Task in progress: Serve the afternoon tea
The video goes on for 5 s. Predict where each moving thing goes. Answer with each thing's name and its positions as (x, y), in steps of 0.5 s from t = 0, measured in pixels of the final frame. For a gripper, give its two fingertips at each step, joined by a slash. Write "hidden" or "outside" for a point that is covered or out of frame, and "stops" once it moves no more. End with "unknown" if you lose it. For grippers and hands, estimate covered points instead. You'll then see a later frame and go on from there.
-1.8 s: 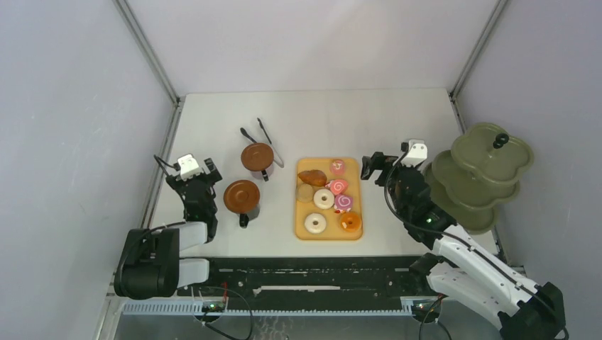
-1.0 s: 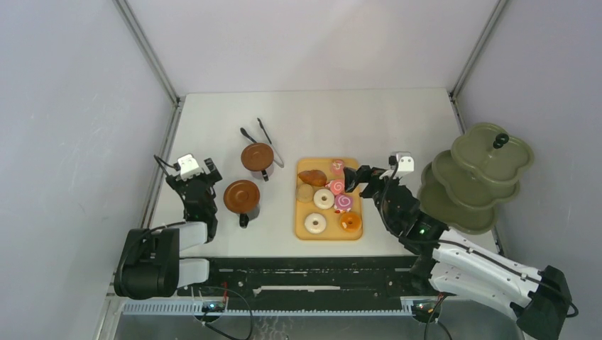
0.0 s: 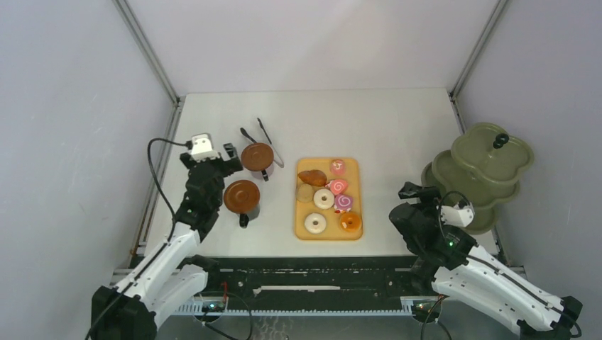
green three-tier stand: (475, 178) (475, 178) (475, 178) (471, 173) (447, 158) (411, 137) (377, 120) (350, 111) (324, 104) (320, 107) (319, 108)
left gripper: (189, 146)/(229, 145) (223, 146)/(261, 152) (244, 146)/(283, 157) (238, 144)/(282, 155) (232, 143)/(280, 152) (230, 143)/(278, 150) (231, 143)/(278, 150) (231, 143)/(277, 150) (231, 143)/(275, 150) (227, 144)/(273, 151) (217, 149)/(260, 153)
right gripper: (400, 195)/(407, 184) (420, 200)/(431, 191) (437, 202)/(451, 195) (447, 195)/(457, 191) (441, 183)/(447, 177) (419, 162)/(421, 155) (395, 141)/(395, 134) (372, 129)/(371, 122) (351, 119)/(348, 111) (347, 123)/(342, 111) (339, 127)/(350, 110)

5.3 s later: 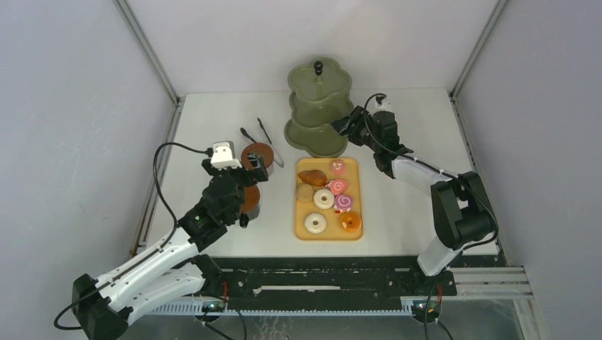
black-tipped metal tongs: (265, 144) (265, 144) (265, 144) (265, 144) (265, 144) (265, 144) (265, 144) (265, 144) (266, 143) (273, 141) (281, 142)
left gripper: (212, 152)/(253, 155) (197, 154)/(235, 151) (189, 146)/(225, 141) (189, 141)/(225, 134) (187, 141)/(223, 134) (185, 141)/(221, 133) (182, 143)/(217, 133) (178, 145)/(213, 133) (176, 147)/(210, 133) (175, 150)/(209, 136) (173, 151)/(207, 137)
right gripper: (335, 129)/(354, 110) (301, 151)/(321, 131) (279, 147)/(298, 126) (278, 147)/(293, 128) (287, 156)/(292, 137) (278, 155)/(282, 136) (277, 156)/(282, 143) (276, 158)/(282, 149) (276, 159)/(283, 152) (279, 159)/(285, 155) (287, 162)/(293, 158)

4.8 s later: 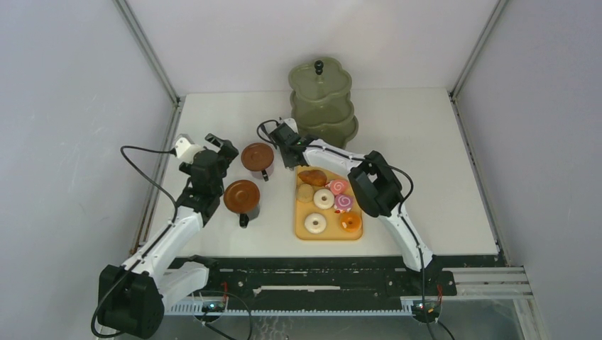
black-tipped metal tongs: (280, 144) (282, 138) (287, 152) (295, 165) (297, 176) (290, 181) (290, 177) (290, 172) (291, 170) stops
left gripper: (174, 150)/(208, 136) (171, 152)/(206, 137) (175, 146)/(211, 135) (185, 141)/(221, 136) (201, 138)/(237, 140) (220, 137)/(253, 145) (234, 135)/(262, 144) (261, 147)/(279, 161) (272, 152)/(282, 162) stops
right gripper: (286, 163)/(293, 160) (288, 160)/(295, 156) (295, 174)/(302, 170) (300, 186)/(308, 182) (299, 197)/(308, 193) (294, 202)/(304, 198) (294, 200)/(304, 197) (294, 199)/(304, 195) (294, 196)/(304, 194) (292, 192)/(301, 190) (290, 188)/(299, 186)

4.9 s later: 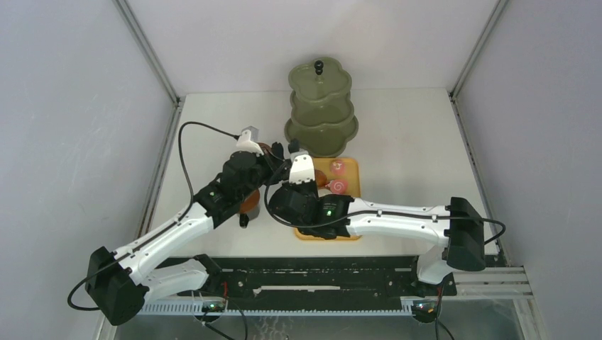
black-tipped metal tongs: (290, 166) (291, 167) (293, 168) (295, 168) (297, 169) (298, 170) (300, 170) (302, 171) (305, 170) (311, 176) (317, 186)
left gripper: (274, 153)/(282, 162) (274, 151)/(283, 160) (274, 150)/(284, 159) (275, 148)/(285, 158) (275, 146)/(286, 157) (275, 144)/(287, 155) (276, 144)/(288, 155) (277, 145)/(289, 156) (272, 140)/(291, 155) (266, 135)/(289, 153) (261, 132)/(286, 149)
right gripper: (290, 188)/(299, 186) (292, 189)/(302, 187) (294, 190)/(304, 188) (296, 191)/(307, 189) (299, 193)/(310, 189) (301, 194)/(312, 190) (304, 195)/(315, 191) (307, 195)/(317, 192) (309, 195)/(318, 192) (307, 195)/(314, 190) (303, 194)/(306, 185)

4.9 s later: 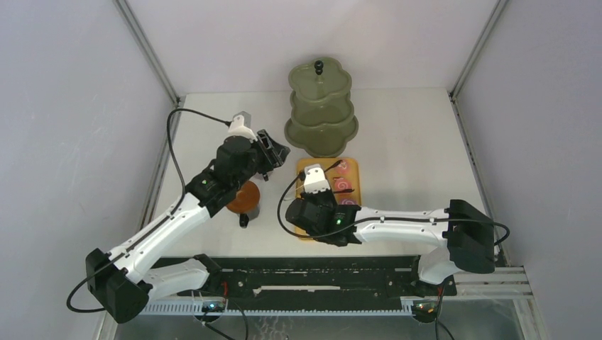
black-tipped metal tongs: (317, 186) (317, 186) (317, 186) (317, 186) (317, 186) (313, 188) (306, 191) (305, 190) (309, 191) (327, 195) (353, 193)
left gripper: (261, 131)/(286, 149) (265, 132)/(286, 149) (272, 134)/(288, 151) (279, 137)/(292, 154) (279, 138)/(294, 153) (278, 138)/(294, 152) (277, 137)/(294, 152) (276, 139)/(292, 153) (271, 143)/(289, 157) (272, 153)/(289, 168) (284, 170)/(294, 186)
right gripper: (303, 194)/(306, 185) (303, 194)/(305, 184) (302, 193)/(304, 182) (300, 190)/(304, 178) (302, 186)/(307, 175) (303, 182)/(311, 172) (303, 180)/(311, 171) (301, 180)/(309, 171) (302, 181)/(309, 173) (321, 186)/(327, 181) (353, 187)/(360, 184)

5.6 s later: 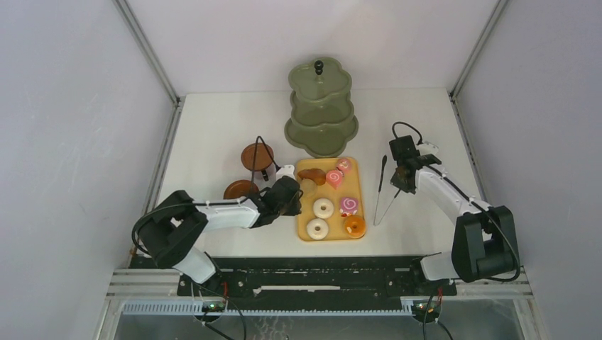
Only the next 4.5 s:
black-tipped metal tongs: (386, 190) (392, 191) (396, 193) (396, 193) (396, 193) (396, 193) (396, 193) (398, 187) stops
yellow tray: (330, 198) (334, 200) (337, 201) (337, 201) (338, 201) (338, 201) (338, 201) (342, 201) (351, 197) (362, 192)
white donut: (323, 209) (327, 209) (330, 209) (331, 209) (331, 209) (331, 209) (331, 209) (334, 208) (344, 204) (354, 198)
white donut: (317, 229) (319, 229) (321, 228) (321, 228) (322, 228) (322, 228) (322, 228) (323, 227) (333, 222) (344, 217)
orange donut: (355, 225) (357, 229) (358, 231) (359, 232) (359, 232) (359, 232) (359, 232) (361, 232) (370, 228) (381, 222)
purple swirl cake: (349, 206) (353, 209) (356, 210) (356, 211) (357, 211) (357, 211) (357, 212) (360, 212) (369, 208) (380, 202)
pink swirl cake: (334, 178) (342, 179) (348, 180) (349, 181) (349, 181) (349, 181) (349, 181) (353, 181) (362, 178) (372, 172)
small pink cupcake: (343, 164) (353, 167) (359, 170) (360, 170) (360, 170) (360, 170) (360, 170) (365, 171) (375, 168) (384, 162)
brown croissant: (311, 176) (320, 176) (326, 176) (327, 176) (327, 176) (327, 176) (327, 176) (331, 175) (341, 172) (350, 166)
round tan biscuit: (308, 188) (313, 186) (317, 185) (319, 186) (319, 186) (319, 186) (319, 186) (322, 185) (333, 180) (342, 176)
left gripper: (299, 192)/(299, 209) (302, 192)/(303, 207) (304, 192)/(305, 207) (305, 192)/(306, 206) (306, 192)/(307, 206) (306, 192)/(307, 206) (306, 192)/(307, 206) (309, 192)/(310, 204) (318, 189)/(319, 199) (327, 184)/(329, 194)
right gripper: (394, 189)/(403, 189) (399, 191)/(408, 191) (400, 185)/(411, 189) (388, 188)/(401, 196) (382, 194)/(396, 204) (382, 196)/(396, 206) (385, 199)/(398, 206) (389, 197)/(399, 202) stops

